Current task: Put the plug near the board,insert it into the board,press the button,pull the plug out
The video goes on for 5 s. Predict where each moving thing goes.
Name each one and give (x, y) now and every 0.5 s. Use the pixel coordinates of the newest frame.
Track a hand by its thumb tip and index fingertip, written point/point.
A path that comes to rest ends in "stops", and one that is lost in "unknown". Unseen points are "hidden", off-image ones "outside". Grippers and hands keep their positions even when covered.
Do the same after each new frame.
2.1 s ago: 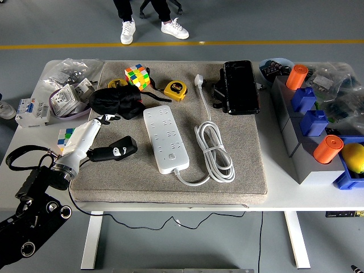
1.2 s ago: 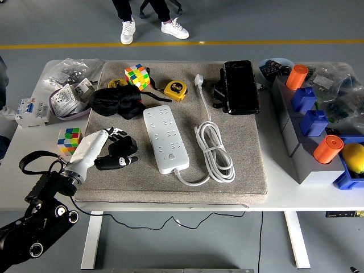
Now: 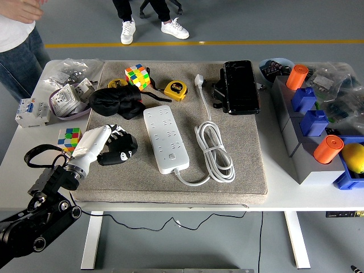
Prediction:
black power adapter plug: (123, 146) (133, 137) (144, 133) (146, 134) stops
left robot hand: (136, 150)/(128, 135) (146, 142)/(139, 124) (157, 137)/(152, 120) (159, 138)/(155, 121) (156, 140)/(153, 123) (155, 142)/(152, 125) (156, 143)/(153, 124) (156, 144)/(153, 115) (158, 140)/(149, 108) (152, 147)/(145, 125) (153, 149)/(147, 129)
human hand on the left: (45, 1)/(43, 11) (117, 53)/(129, 65) (157, 83)/(169, 99) stops

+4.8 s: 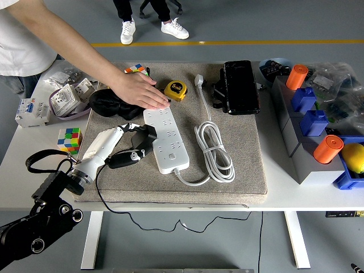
black power adapter plug: (144, 136) (144, 135) (148, 133) (151, 133) stops
left robot hand: (151, 148)/(146, 129) (155, 149)/(149, 129) (164, 147)/(157, 125) (171, 148)/(164, 127) (173, 148)/(167, 128) (175, 149)/(169, 130) (176, 145)/(170, 126) (176, 158)/(176, 135) (170, 177)/(179, 147) (166, 184)/(176, 155) (166, 185)/(177, 155)

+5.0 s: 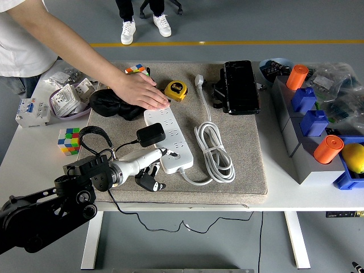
left robot hand: (166, 185)/(177, 155) (166, 186)/(177, 155) (170, 154)/(176, 127) (149, 114)/(144, 99) (142, 105)/(136, 94) (149, 108)/(143, 95) (173, 140)/(173, 121) (171, 171)/(182, 149) (169, 172)/(180, 151) (167, 175)/(178, 154) (167, 177)/(179, 156)
right robot hand: (351, 271)/(353, 262) (351, 271)/(352, 262) (350, 270)/(351, 261) (345, 268)/(347, 258) (344, 267)/(345, 257) (344, 267)/(345, 257) (344, 269)/(345, 259) (345, 271)/(346, 261) (344, 268)/(345, 258) (348, 266)/(349, 256) (348, 265)/(349, 255)
human hand on the left: (156, 84)/(168, 101) (156, 84)/(168, 101) (156, 82)/(168, 98) outside outside outside outside outside (5, 48)/(1, 49) (4, 50)/(1, 51) (5, 51)/(1, 52)
human hand on the right: outside outside outside outside (63, 9)/(69, 13) (64, 20)/(67, 24) (78, 33)/(81, 39) (103, 57)/(111, 65) (126, 104)/(148, 113) stops

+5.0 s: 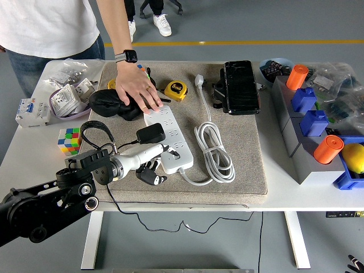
black power adapter plug: (151, 135) (151, 135) (151, 135) (151, 135) (151, 135) (151, 135) (151, 135) (149, 131) (139, 124) (124, 127) (128, 131)
left robot hand: (167, 177)/(179, 156) (175, 165)/(185, 142) (177, 131)/(175, 109) (171, 137)/(166, 113) (166, 142)/(159, 117) (163, 143)/(157, 121) (162, 142)/(156, 122) (161, 138)/(155, 118) (151, 131)/(143, 110) (136, 133)/(127, 114) (140, 136)/(130, 115)
human hand on the left: (5, 51)/(1, 52) (5, 51)/(1, 52) (5, 51)/(1, 52) (5, 50)/(1, 51) (5, 49)/(1, 50) (6, 49)/(1, 50) (6, 49)/(1, 50) (6, 49)/(1, 50) (8, 48)/(3, 49) (12, 42)/(7, 44) (8, 37)/(5, 39)
human hand on the right: (127, 105)/(148, 113) (127, 105)/(148, 113) (127, 105)/(148, 113) (126, 106)/(149, 112) (126, 107)/(149, 112) (126, 107)/(147, 113) (126, 107)/(147, 113) (125, 107)/(147, 113) (124, 105)/(147, 113) (125, 98)/(148, 107) (125, 65)/(140, 71)

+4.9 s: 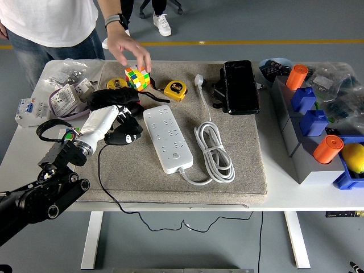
left robot hand: (140, 135)/(131, 115) (139, 137)/(128, 114) (136, 133)/(124, 110) (125, 113)/(109, 95) (77, 97)/(69, 93) (61, 95)/(56, 96) (59, 96)/(54, 97) (54, 95)/(49, 96) (41, 91)/(37, 93) (36, 89)/(31, 91) (37, 88)/(33, 91)
right robot hand: (349, 272)/(350, 262) (349, 272)/(350, 262) (349, 272)/(350, 262) (349, 272)/(349, 262) (349, 271)/(349, 261) (349, 271)/(349, 262) (348, 272)/(349, 262) (346, 269)/(347, 260) (345, 264)/(346, 254) (347, 263)/(348, 253) (348, 265)/(349, 256)

